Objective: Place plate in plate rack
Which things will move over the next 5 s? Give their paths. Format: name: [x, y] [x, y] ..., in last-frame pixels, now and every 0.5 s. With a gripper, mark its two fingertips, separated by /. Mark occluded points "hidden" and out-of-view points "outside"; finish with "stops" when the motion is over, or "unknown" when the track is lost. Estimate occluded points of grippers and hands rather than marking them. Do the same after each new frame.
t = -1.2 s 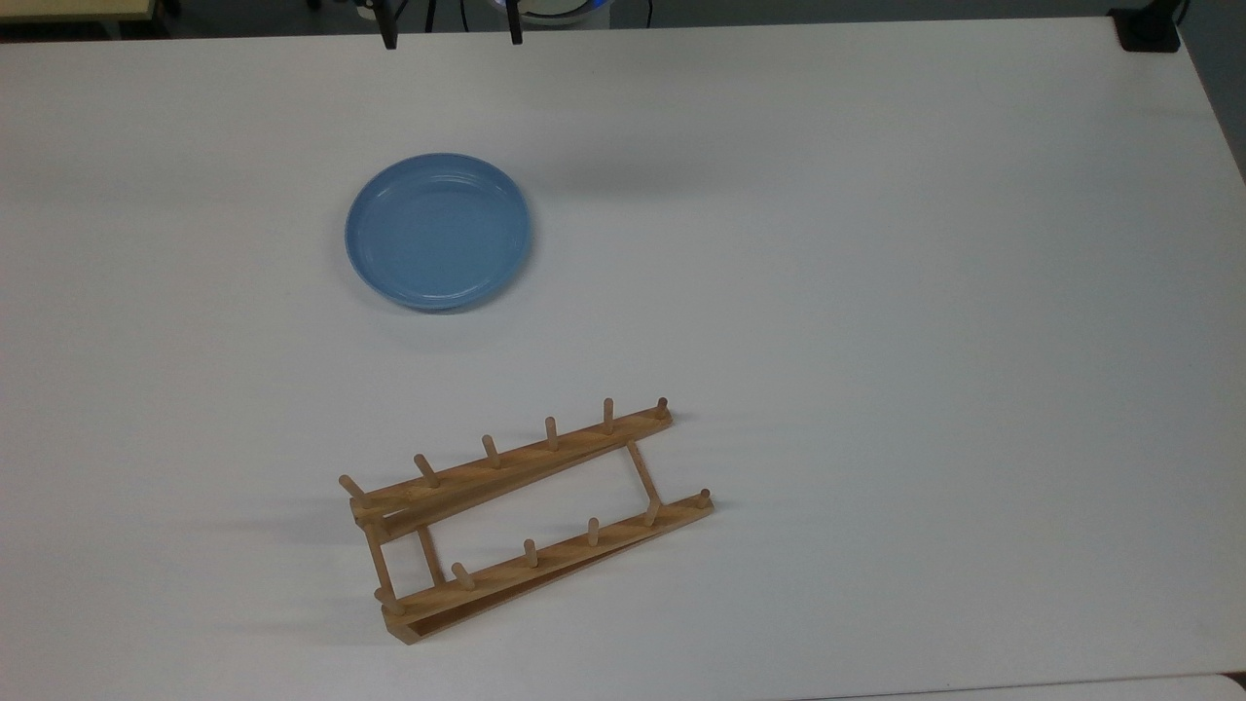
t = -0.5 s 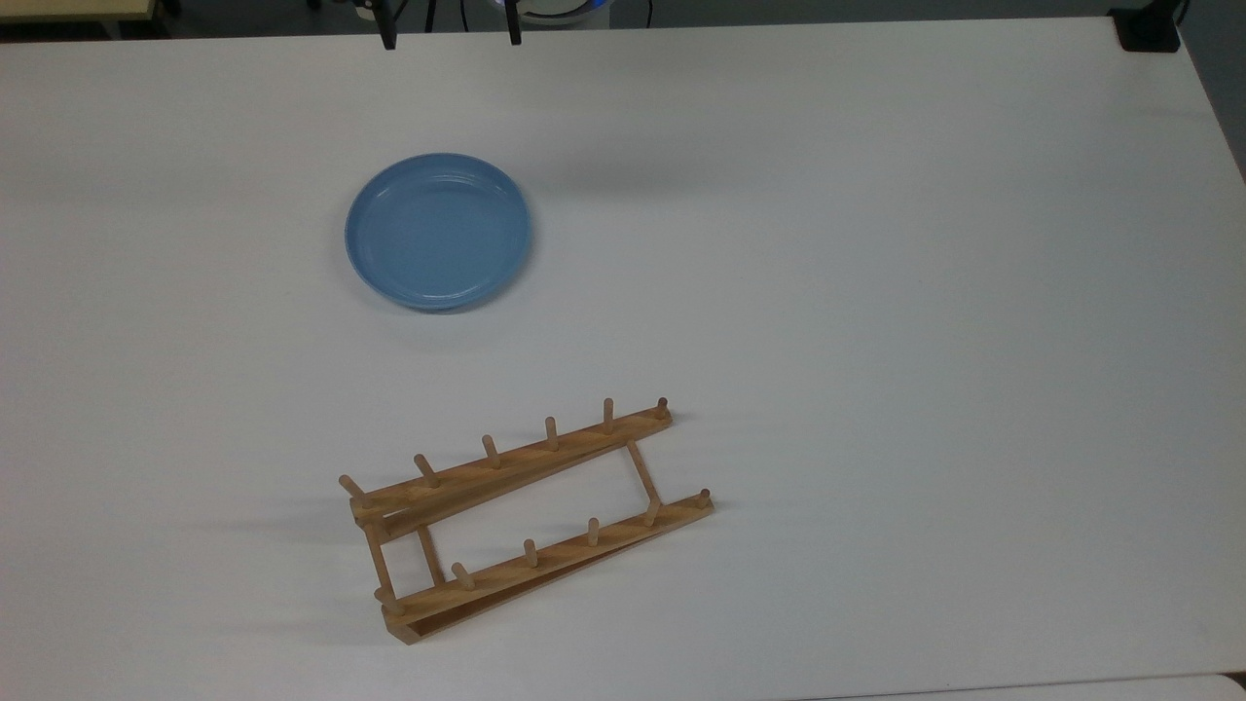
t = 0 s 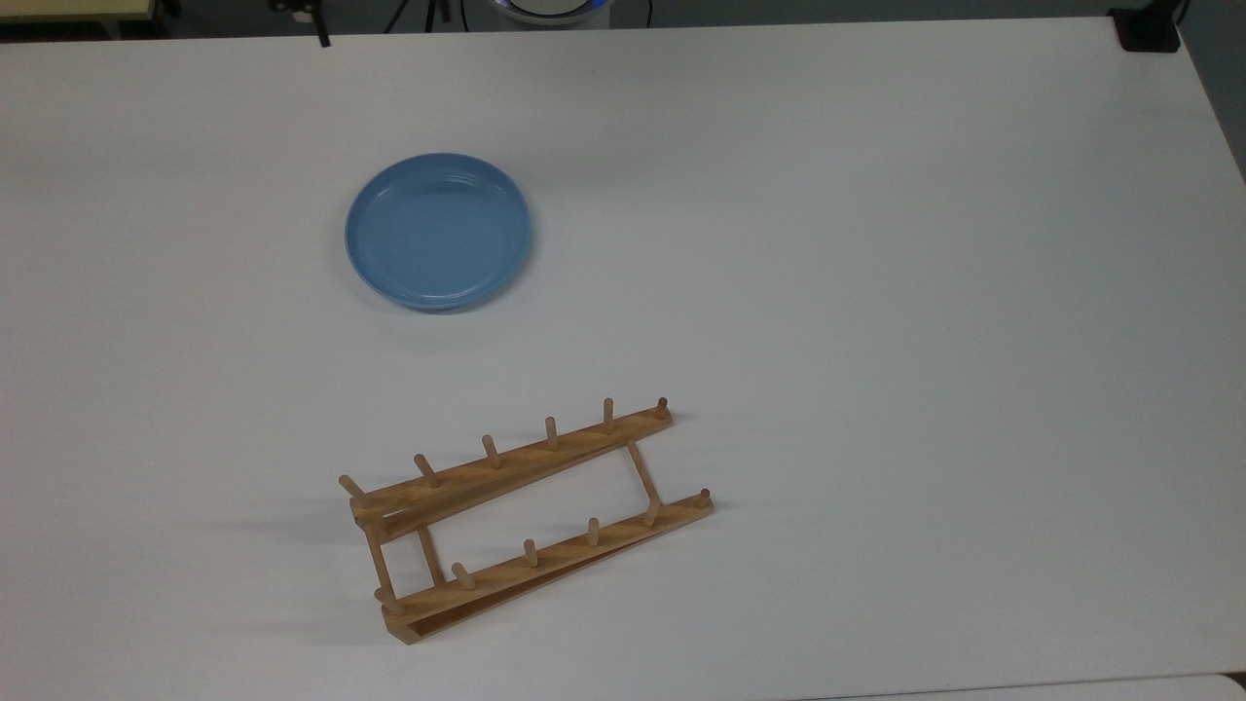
blue plate: [438, 232] [438, 232] [438, 232] [438, 232] [437, 243] [421, 260] [401, 260] [398, 290] [391, 367] [451, 440] [444, 464]
gripper: [337, 39]/[447, 19] [312, 140]/[409, 126] [327, 218]/[412, 207] [315, 239]/[394, 235] [345, 261]/[371, 262] [327, 262]/[334, 262] [276, 215]/[282, 216] [286, 193]/[292, 196] [305, 240]/[310, 244] [378, 325]/[383, 329] [373, 347]/[378, 352]

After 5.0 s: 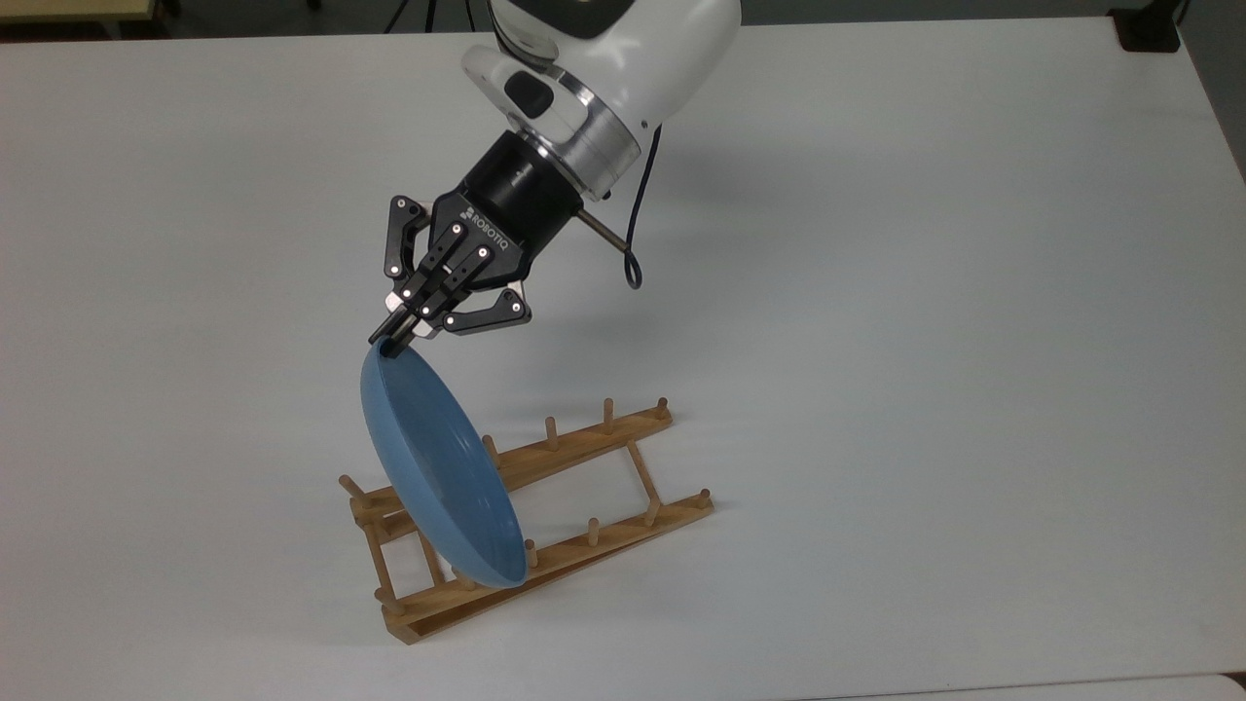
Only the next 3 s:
blue plate: [444, 463] [449, 485] [457, 498] stops
gripper: [373, 347]/[378, 352] [380, 375]/[384, 379] [381, 386]/[397, 402] [344, 330]/[417, 408] [382, 214]/[451, 288] [412, 26]/[495, 89] outside/[502, 25]

